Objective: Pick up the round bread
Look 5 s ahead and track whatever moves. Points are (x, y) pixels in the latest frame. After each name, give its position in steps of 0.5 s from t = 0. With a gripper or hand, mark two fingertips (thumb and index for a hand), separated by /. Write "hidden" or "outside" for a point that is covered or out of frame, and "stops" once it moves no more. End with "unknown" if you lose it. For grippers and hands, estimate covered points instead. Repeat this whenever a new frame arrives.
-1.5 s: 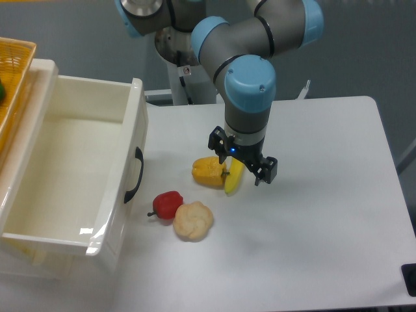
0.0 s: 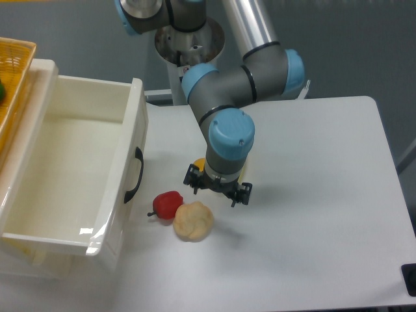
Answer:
round bread: (193, 220) (193, 220) (193, 220) (193, 220) (193, 220) (193, 220) (192, 221) (193, 222) (200, 222) (211, 221) (227, 201)
human hand on the right: outside outside outside outside outside outside outside (57, 305)/(53, 280) (52, 296)/(49, 271) (43, 281)/(40, 254) (47, 282)/(45, 252)
gripper: (231, 202)/(196, 190) (226, 212)/(191, 206) (220, 217)/(186, 214) (215, 219)/(181, 217) (206, 225)/(172, 221) (204, 225)/(170, 222) (204, 226)/(172, 222) (194, 226)/(182, 224) (197, 227)/(191, 227) (206, 223)/(199, 222) (220, 203)/(213, 201)

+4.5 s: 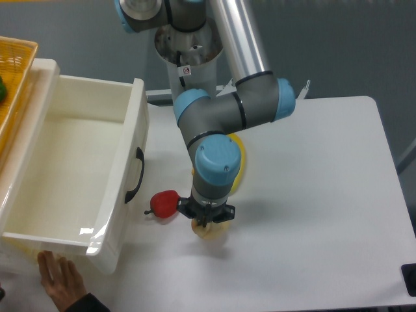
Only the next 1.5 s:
round bread: (211, 221) (227, 201) (246, 175) (255, 162)
white drawer unit: (68, 168) (74, 167) (78, 166) (78, 166)
yellow wicker basket: (12, 84) (18, 87) stops
green bell pepper: (2, 89) (6, 84) (9, 82) (9, 82)
human hand on the right: (43, 281)/(40, 254) (47, 282)/(45, 252) (59, 296)/(55, 269) (68, 311)/(64, 293)
human hand on the left: outside (3, 302)/(6, 279) (8, 307)/(10, 284) (12, 309)/(8, 291)
gripper: (206, 223)/(199, 222) (220, 203)/(213, 201) (243, 170)/(237, 166) (250, 155)/(245, 151)

